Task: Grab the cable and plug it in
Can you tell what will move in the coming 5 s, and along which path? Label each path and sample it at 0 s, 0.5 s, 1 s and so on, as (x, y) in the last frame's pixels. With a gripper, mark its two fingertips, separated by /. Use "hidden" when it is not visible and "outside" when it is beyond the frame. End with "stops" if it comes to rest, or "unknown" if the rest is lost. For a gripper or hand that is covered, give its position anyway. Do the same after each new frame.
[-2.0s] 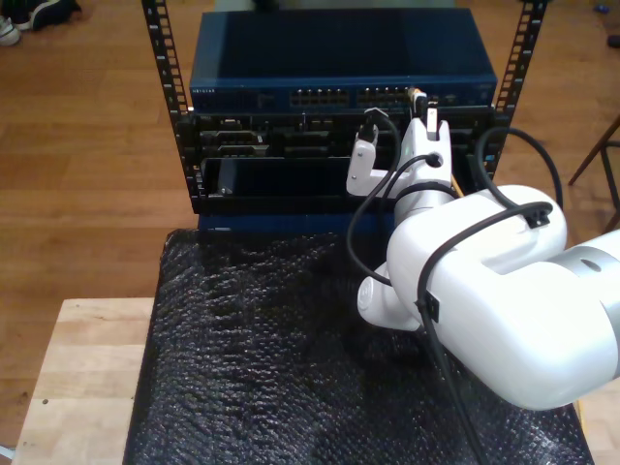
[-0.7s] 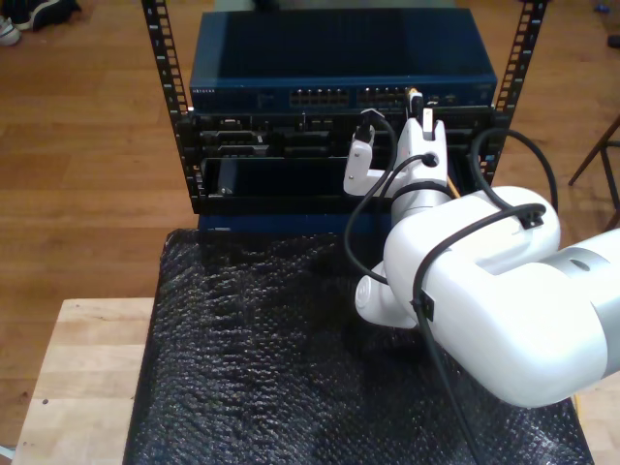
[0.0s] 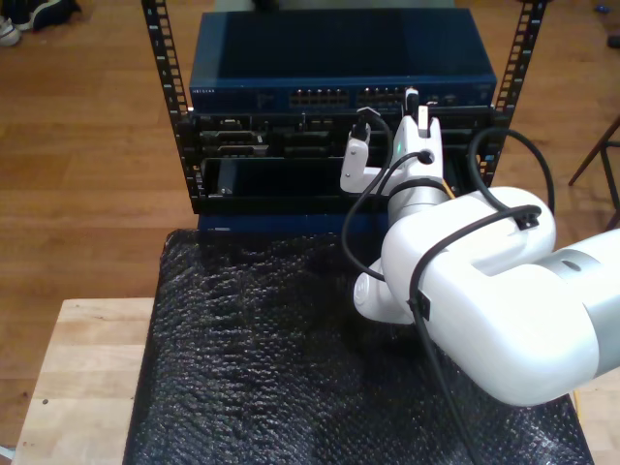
robot gripper: (412, 91)/(409, 98) (412, 90)/(409, 98) (412, 89)/(409, 99) (420, 92)/(416, 103) (433, 98)/(429, 109) (444, 104)/(439, 114) outside outside outside outside outside

